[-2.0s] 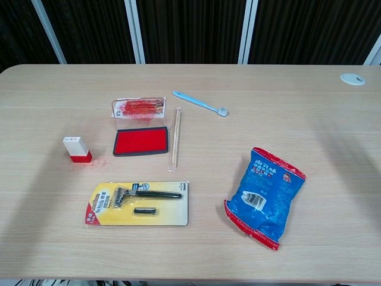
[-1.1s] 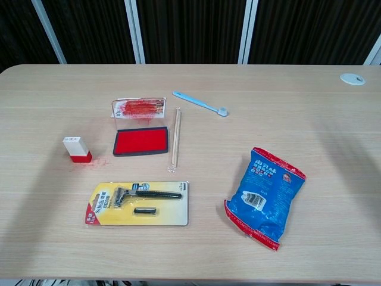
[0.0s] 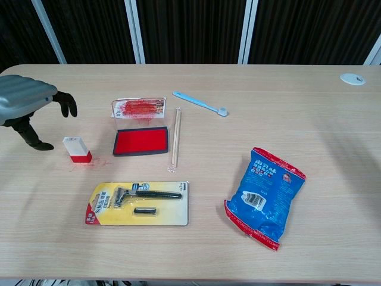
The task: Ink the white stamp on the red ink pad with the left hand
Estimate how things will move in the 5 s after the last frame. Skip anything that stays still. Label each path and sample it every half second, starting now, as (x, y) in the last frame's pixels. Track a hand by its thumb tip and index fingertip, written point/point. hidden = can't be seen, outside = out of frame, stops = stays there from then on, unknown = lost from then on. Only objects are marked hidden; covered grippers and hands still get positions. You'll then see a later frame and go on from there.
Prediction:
white stamp with red base: (77, 150) (77, 150) (77, 150) (77, 151) (77, 149) (90, 135) (111, 122) (122, 126) (125, 128) (129, 131) (131, 133)
left robot hand: (52, 147)/(75, 116) (67, 155)/(82, 133) (73, 155)/(83, 140) (73, 155)/(80, 144) (73, 152)/(80, 142) (87, 138)/(93, 127) (109, 125)/(114, 113) (120, 129)/(125, 117) (123, 131)/(128, 119) (127, 134)/(133, 122) (129, 136)/(135, 125)

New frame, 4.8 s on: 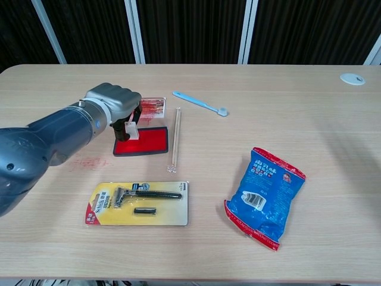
white stamp with red base: (131, 133) (132, 133) (130, 132) (128, 133) (127, 133) (127, 129) (110, 122) (84, 128) (83, 144) (85, 151) (86, 153)
left robot hand: (129, 136)/(135, 125) (130, 136)/(135, 125) (128, 135)/(134, 123) (126, 136)/(132, 124) (125, 136)/(131, 125) (125, 132)/(131, 120) (108, 125)/(113, 113) (82, 131)/(87, 119) (80, 147)/(86, 136) (82, 154)/(89, 142) (83, 156)/(90, 145)

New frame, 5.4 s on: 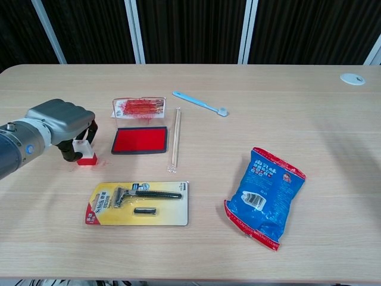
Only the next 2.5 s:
left robot hand: (82, 155)/(88, 144) (80, 155)/(86, 143) (73, 157)/(88, 130) (47, 144)/(56, 100) (17, 124)/(0, 83) outside

